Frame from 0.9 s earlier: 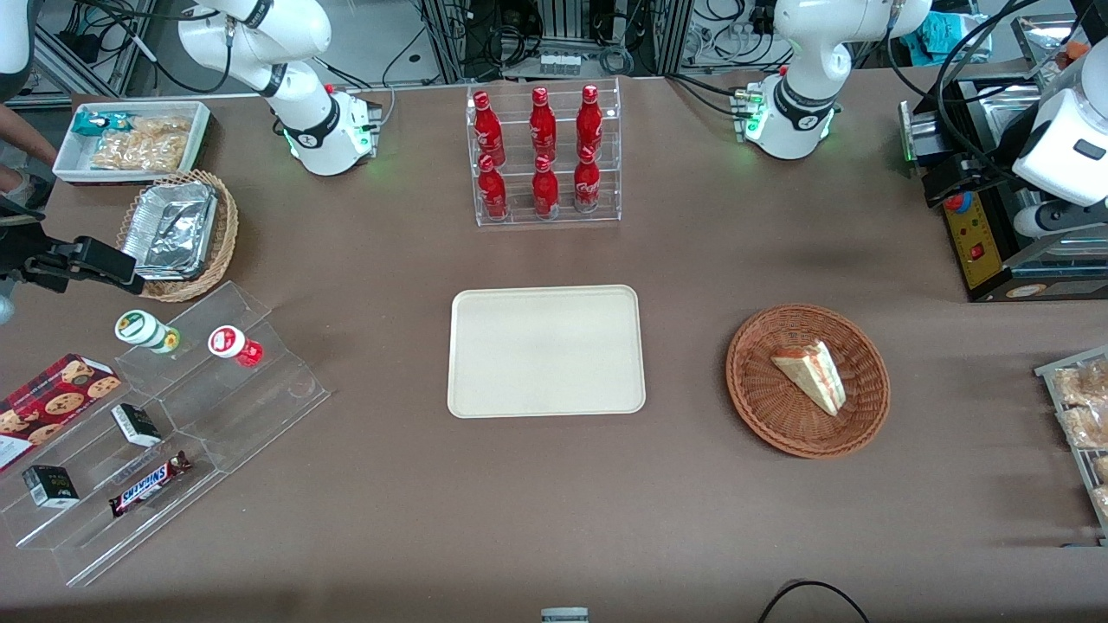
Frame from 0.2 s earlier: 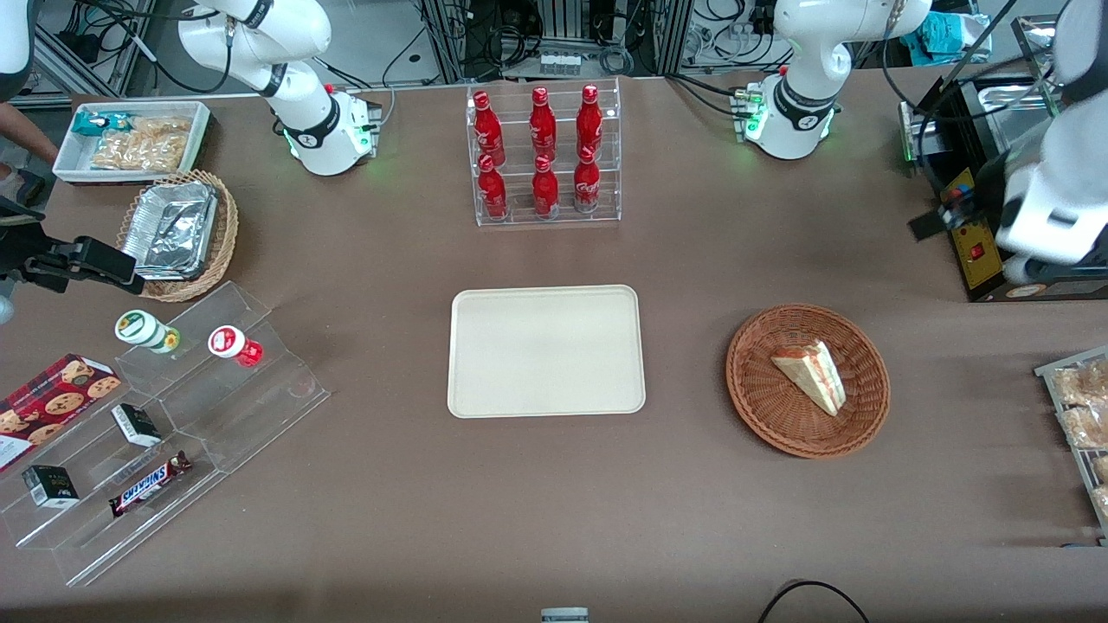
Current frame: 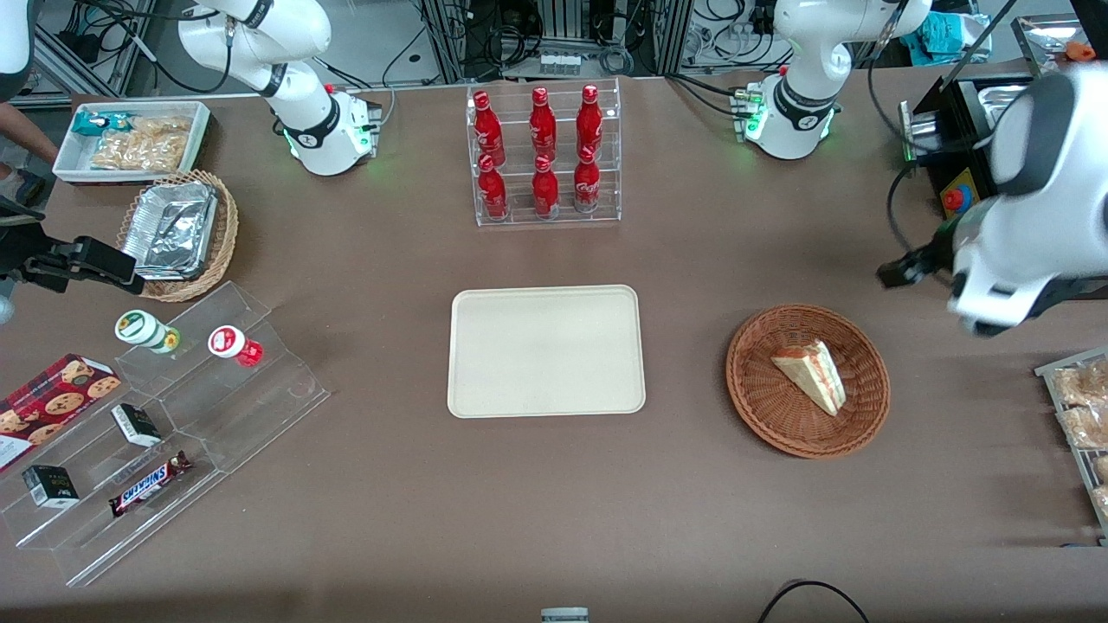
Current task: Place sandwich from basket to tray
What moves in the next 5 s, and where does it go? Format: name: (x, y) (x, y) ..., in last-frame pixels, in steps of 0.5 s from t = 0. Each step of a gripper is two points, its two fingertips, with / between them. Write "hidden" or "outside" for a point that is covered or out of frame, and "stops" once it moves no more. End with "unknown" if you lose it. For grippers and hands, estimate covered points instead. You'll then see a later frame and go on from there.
triangular sandwich: (810, 374) (810, 374) (810, 374) (787, 368) (763, 362) (694, 357) (590, 353) (545, 348) stops
gripper: (886, 272)/(942, 241) (827, 343)/(867, 310) (802, 375)/(838, 344) (794, 371)/(820, 348) (793, 363)/(804, 354) (642, 334)/(655, 325) (551, 336)/(565, 333) (541, 325)/(555, 325) (531, 323)/(567, 321) (639, 333)/(695, 325) (790, 284)/(855, 276)

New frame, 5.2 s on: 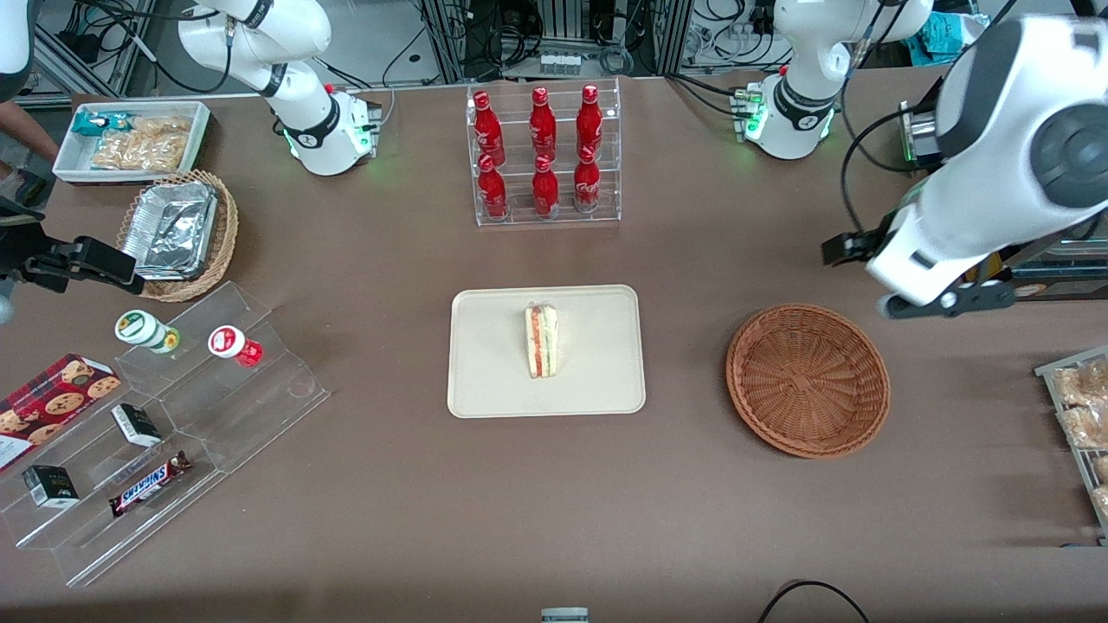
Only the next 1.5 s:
gripper: (836, 260)/(904, 251) (877, 219)/(950, 206) (912, 191)/(988, 178) (914, 189)/(989, 176)

